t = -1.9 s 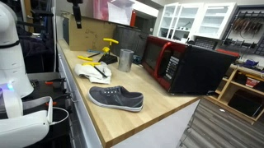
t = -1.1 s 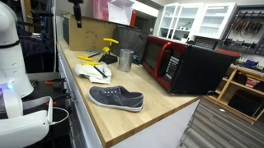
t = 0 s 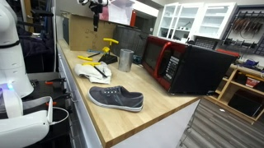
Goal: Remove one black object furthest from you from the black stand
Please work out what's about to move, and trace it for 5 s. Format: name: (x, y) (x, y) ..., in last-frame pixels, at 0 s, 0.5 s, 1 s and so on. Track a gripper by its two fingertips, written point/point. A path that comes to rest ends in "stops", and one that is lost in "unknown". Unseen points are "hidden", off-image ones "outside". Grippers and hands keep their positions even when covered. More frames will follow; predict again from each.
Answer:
gripper: (96, 31)/(97, 28) (104, 33)/(104, 30) (109, 36)/(109, 33) (110, 40)/(111, 37) (110, 44)/(111, 42) (111, 44)/(112, 43) (112, 42)/(112, 41) (112, 40)/(112, 40) (111, 43)/(111, 42) stops

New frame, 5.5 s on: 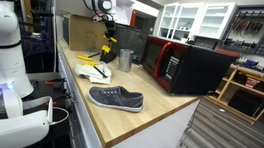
black hex key with yellow T-handle: (110, 43) (110, 44) (110, 44) (110, 44) (107, 45) (110, 43) (112, 41) (113, 41) (116, 40) (112, 30) (104, 32)
gripper: (110, 42)/(111, 41) (110, 42)/(111, 42) (111, 43)/(112, 42) (111, 43)/(112, 42) (107, 44)/(107, 44) (111, 43)/(111, 42) (112, 39)/(113, 39) (113, 40)/(113, 40) (117, 39)/(116, 38) (113, 27)/(113, 27) (104, 29)/(103, 29)

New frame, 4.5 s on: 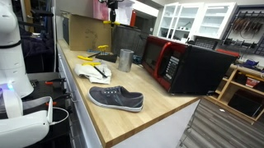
black hex key with yellow T-handle: (111, 29) (103, 32) (101, 39) (101, 50) (102, 58) (101, 62) (101, 59) (99, 65) stops
gripper: (113, 27)/(112, 26) (104, 29)/(103, 29) (102, 36)/(101, 37) (102, 47)/(101, 48) (103, 56)/(102, 57) (102, 60)/(101, 61) (103, 56)/(101, 57) (98, 51)/(95, 52) (96, 44)/(89, 43) (98, 37)/(92, 34) (103, 37)/(98, 33)

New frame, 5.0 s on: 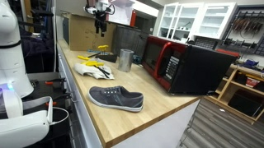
gripper: (103, 37)/(98, 33) (108, 42)/(103, 38) (110, 44)/(105, 40) (110, 46)/(105, 43) (114, 49)/(111, 46) (113, 55)/(112, 54) (112, 62)/(112, 62) (115, 61)/(115, 61) (115, 57)/(115, 57) (115, 54)/(115, 54) (116, 40)/(115, 39)

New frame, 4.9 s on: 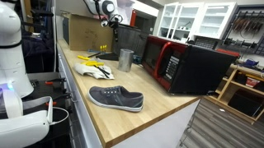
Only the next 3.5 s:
gripper: (117, 42)/(116, 41) (110, 37)/(106, 34) (109, 41)/(101, 38) (109, 42)/(101, 40) (108, 44)/(100, 41) (109, 46)/(100, 44) (110, 45)/(101, 42) (105, 39)/(97, 35)

